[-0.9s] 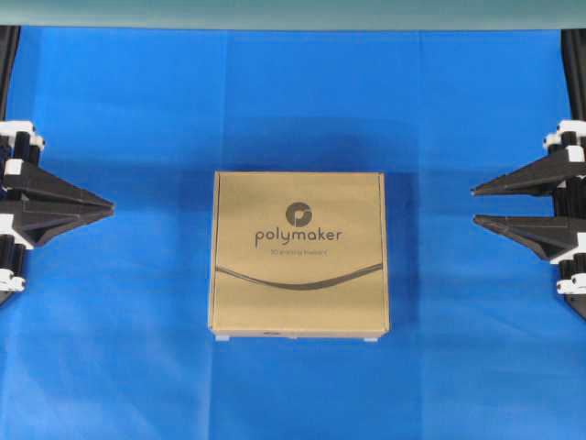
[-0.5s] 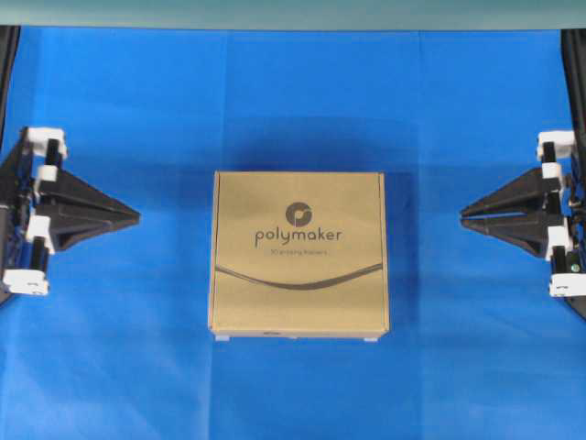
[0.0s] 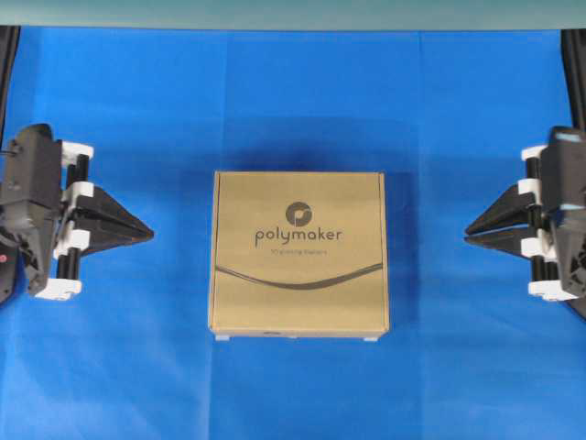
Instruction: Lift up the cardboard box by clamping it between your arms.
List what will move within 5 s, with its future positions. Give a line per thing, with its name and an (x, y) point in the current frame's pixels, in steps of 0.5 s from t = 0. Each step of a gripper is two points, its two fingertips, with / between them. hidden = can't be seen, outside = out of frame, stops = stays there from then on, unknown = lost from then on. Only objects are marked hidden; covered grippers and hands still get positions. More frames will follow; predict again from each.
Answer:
brown Polymaker cardboard box: (299, 254) (299, 254) (299, 254) (299, 254) (298, 254) (296, 253) (294, 250) (295, 232) (297, 215) (301, 205) (303, 202)
left gripper: (153, 232)/(153, 236) (162, 223)/(161, 268) (170, 226)/(170, 276) (195, 232)/(196, 280) (212, 234)/(211, 282) (213, 233)/(211, 282) (212, 230)/(209, 279) (203, 211)/(199, 266) (193, 187)/(188, 247) (189, 172)/(185, 236) (191, 166)/(186, 232)
right gripper: (465, 231)/(464, 239) (461, 220)/(461, 264) (443, 220)/(443, 269) (411, 225)/(411, 273) (389, 228)/(390, 275) (382, 228)/(383, 276) (379, 225)/(381, 274) (391, 207)/(394, 261) (405, 185)/(408, 245) (416, 172)/(420, 236) (419, 170)/(421, 234)

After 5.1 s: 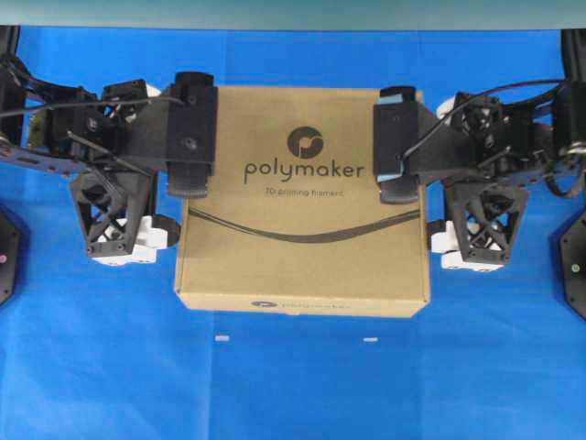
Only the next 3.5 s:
brown Polymaker cardboard box: (303, 202) (303, 219) (300, 234) (299, 244) (298, 249) stops
left gripper: (191, 166)/(187, 231) (207, 190)/(202, 247) (211, 206)/(208, 259) (214, 219)/(212, 269) (216, 227)/(213, 276) (215, 230)/(213, 279) (203, 230)/(201, 278) (186, 227)/(184, 275)
right gripper: (419, 170)/(421, 235) (406, 192)/(407, 250) (392, 212)/(392, 264) (385, 222)/(386, 272) (382, 228)/(383, 277) (381, 230)/(383, 279) (396, 230)/(398, 278) (418, 228)/(419, 276)

